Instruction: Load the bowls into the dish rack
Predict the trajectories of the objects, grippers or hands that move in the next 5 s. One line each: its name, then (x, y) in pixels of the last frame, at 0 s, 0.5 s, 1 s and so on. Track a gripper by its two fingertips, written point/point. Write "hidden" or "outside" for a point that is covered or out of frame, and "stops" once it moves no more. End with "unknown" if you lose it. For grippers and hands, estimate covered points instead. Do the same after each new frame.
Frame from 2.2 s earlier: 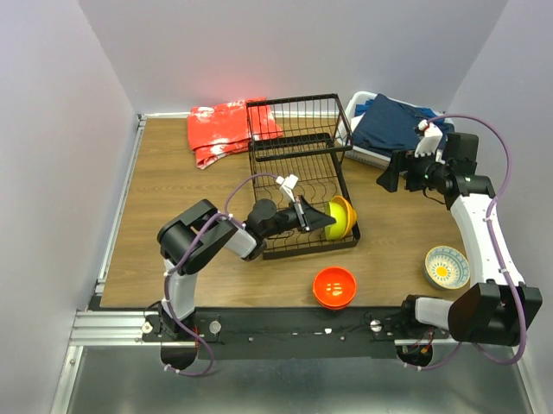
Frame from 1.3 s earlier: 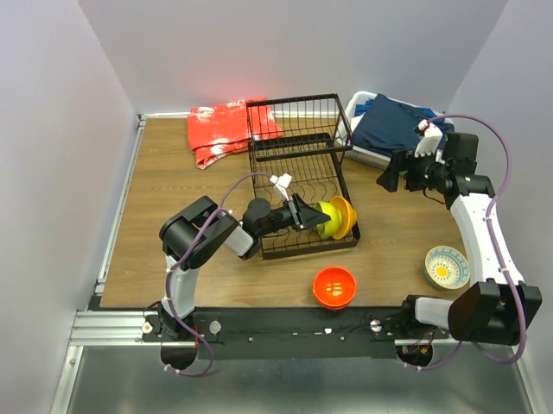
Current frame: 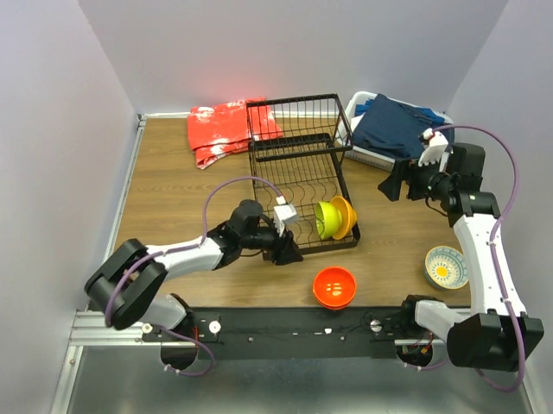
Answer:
lime green bowl: (327, 220) (330, 231) (330, 231) (330, 231) (329, 227) (328, 223) (327, 218) stops
black wire dish rack: (302, 176) (302, 187) (302, 187) (302, 187) (303, 183) (305, 178) (306, 173) stops
robot's left gripper: (299, 250)/(304, 259) (313, 269)/(313, 283) (301, 258)/(301, 272) (292, 269)/(292, 269) (285, 255)/(285, 255) (286, 249)/(286, 249) (284, 221)/(285, 233) (321, 274)/(317, 289) (345, 313)/(344, 325) (346, 299)/(347, 311) (337, 293)/(338, 303)
robot's right gripper: (379, 186)/(405, 181) (385, 190)/(413, 185) (384, 190)/(412, 184) (384, 187)/(412, 182) (384, 187)/(412, 181) (385, 186)/(412, 181) (385, 189)/(413, 184) (402, 180)/(434, 178) (409, 177)/(443, 180) (409, 184)/(442, 187) (408, 184)/(441, 187)

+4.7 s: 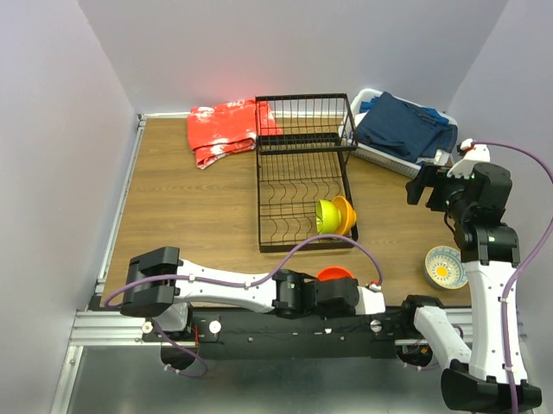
red-orange bowl: (334, 286) (334, 286) (334, 286) (334, 286) (337, 283) (335, 277) (336, 262) (324, 229) (313, 219) (304, 217) (304, 214)
robot's left gripper: (341, 294)/(342, 305) (337, 291)/(339, 303) (344, 293)/(346, 306) (343, 300)/(344, 310) (344, 304)/(344, 305) (339, 297)/(339, 297) (344, 289)/(344, 289) (336, 219)/(336, 219) (315, 225)/(315, 225) (299, 207)/(299, 207) (299, 208)/(299, 208)
robot's right gripper: (408, 184)/(442, 187) (408, 184)/(441, 188) (406, 185)/(438, 189) (405, 185)/(438, 189) (404, 186)/(436, 190) (403, 186)/(435, 189) (403, 185)/(435, 188) (396, 186)/(427, 188) (397, 185)/(428, 182) (399, 190)/(430, 186) (398, 191)/(429, 186)

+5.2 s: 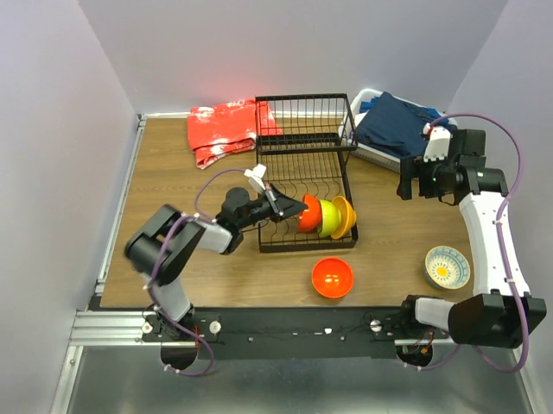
red-orange bowl: (332, 277) (332, 277) (332, 277) (332, 277) (332, 277) (332, 277) (332, 277) (332, 277) (332, 277) (326, 262) (305, 209)
robot's left gripper: (307, 204)/(307, 204) (313, 199)/(313, 199) (308, 207)/(308, 207) (308, 206)/(311, 203) (295, 210)/(299, 210) (300, 230)/(302, 260) (329, 281)/(317, 306) (327, 293)/(325, 296) (326, 294)/(324, 299) (319, 296)/(319, 296) (296, 231)/(296, 231)
robot's right gripper: (398, 191)/(428, 187) (399, 189)/(429, 185) (395, 189)/(425, 186) (395, 189)/(424, 185) (395, 187)/(424, 183) (397, 185)/(427, 182) (413, 183)/(448, 179) (415, 187)/(452, 184) (413, 189)/(449, 186) (412, 189)/(447, 186) (407, 191)/(441, 187)

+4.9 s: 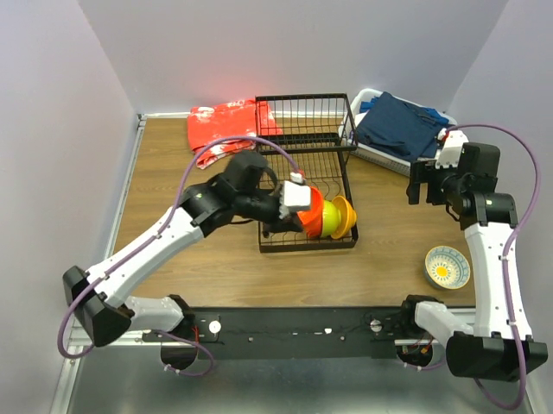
red-orange bowl: (308, 207) (294, 216) (289, 216) (291, 216) (295, 214) (299, 216) (302, 213) (300, 218) stops
robot's left gripper: (305, 232)/(305, 232) (295, 226)/(295, 226) (288, 213)/(288, 213) (288, 207)/(288, 207) (291, 201)/(291, 201) (295, 204)/(295, 204) (299, 199)/(299, 199) (299, 206)/(299, 204) (295, 210)/(295, 206) (288, 204)/(289, 203) (268, 215)/(271, 220)
robot's right gripper: (408, 190)/(442, 187) (406, 188)/(439, 184) (405, 189)/(437, 186) (404, 193)/(436, 189) (403, 196)/(434, 191) (403, 196)/(434, 192) (403, 196)/(434, 192) (403, 197)/(434, 192) (403, 197)/(434, 192) (406, 207)/(437, 201) (409, 258)/(437, 251)

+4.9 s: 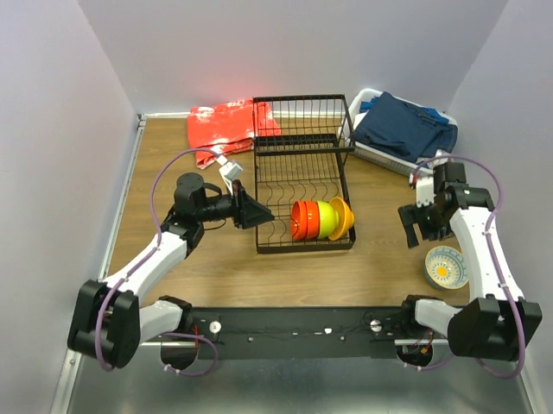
white and yellow patterned bowl: (447, 267) (447, 267) (446, 266) (443, 260) (412, 248) (378, 248) (364, 260) (348, 268) stops
blue bowl: (445, 269) (445, 269) (445, 268) (442, 263) (411, 252) hidden hidden hidden hidden hidden hidden
robot's left gripper: (271, 211)/(274, 215) (263, 216)/(267, 221) (260, 214)/(264, 219) (259, 209)/(263, 213) (253, 205)/(257, 212) (240, 199)/(248, 206) (229, 195)/(240, 204) (223, 194)/(237, 202) (223, 190)/(237, 205) (260, 229)/(260, 249) (313, 274)/(303, 289)
robot's right gripper: (410, 245)/(439, 238) (411, 270)/(436, 261) (417, 278)/(437, 269) (425, 271)/(428, 269) (401, 262)/(402, 260) (374, 268)/(374, 266) (369, 281)/(368, 279) (353, 289)/(352, 286) (350, 290)/(341, 273) (366, 252)/(367, 231) (390, 219)/(420, 205)

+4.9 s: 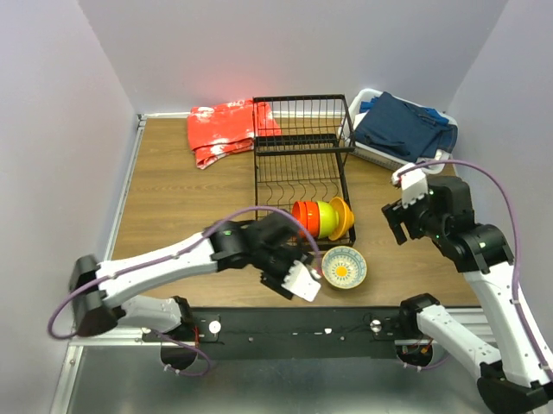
white and yellow patterned bowl: (344, 267) (344, 267) (344, 267) (344, 267) hidden hidden (333, 221) (303, 217) (283, 213) (283, 214) (284, 220)
robot's left gripper: (301, 268)/(291, 287) (341, 287)/(334, 298) (342, 291)/(337, 298) (340, 287)/(337, 295) (338, 289)/(338, 289) (342, 282)/(342, 282) (326, 234)/(326, 234) (285, 240)/(285, 240) (275, 212)/(275, 212) (273, 207)/(273, 207) (274, 211)/(274, 211)
robot's right gripper: (390, 224)/(415, 208) (394, 203)/(429, 196) (400, 201)/(437, 196) (404, 201)/(440, 197) (404, 201)/(440, 198) (403, 202)/(438, 198) (401, 196)/(436, 192) (415, 196)/(450, 191) stops

